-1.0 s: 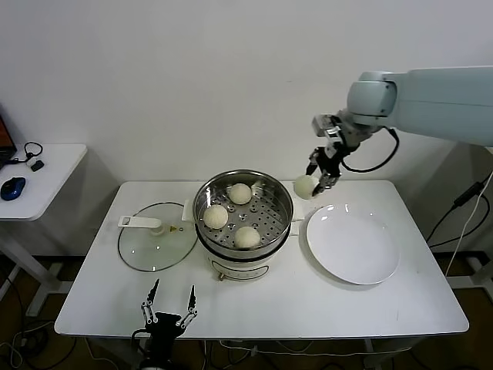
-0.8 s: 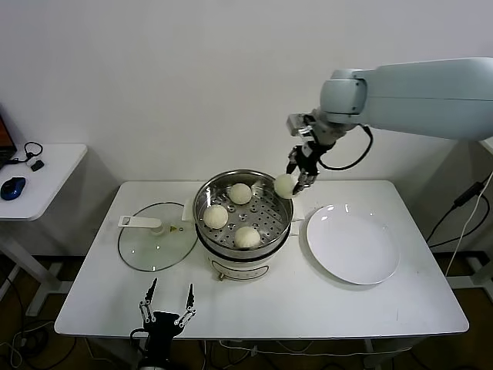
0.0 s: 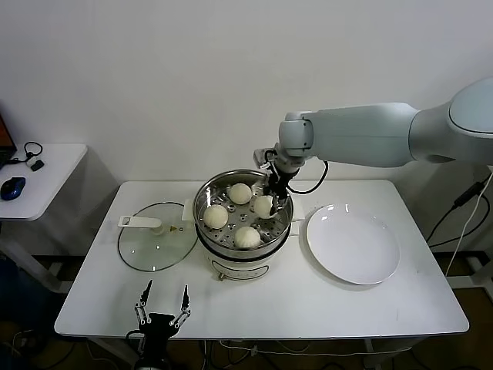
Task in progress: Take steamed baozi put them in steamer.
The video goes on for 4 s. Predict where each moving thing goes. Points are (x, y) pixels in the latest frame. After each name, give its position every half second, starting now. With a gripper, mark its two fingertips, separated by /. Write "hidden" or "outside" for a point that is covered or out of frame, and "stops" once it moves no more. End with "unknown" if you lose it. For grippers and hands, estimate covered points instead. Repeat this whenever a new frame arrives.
robot's left gripper: (152, 280)/(187, 285) (152, 281)/(186, 286) (152, 278)/(186, 284) (146, 276)/(181, 281) (136, 272)/(172, 275) (125, 274)/(162, 276) (123, 272)/(160, 274) stops
robot's right gripper: (264, 194)/(270, 212) (262, 198)/(270, 221) (265, 172)/(271, 198) (271, 125)/(264, 155) (309, 95)/(286, 121) (344, 109)/(310, 126) (357, 191)/(325, 199) (354, 254)/(323, 259) (348, 274)/(316, 279)

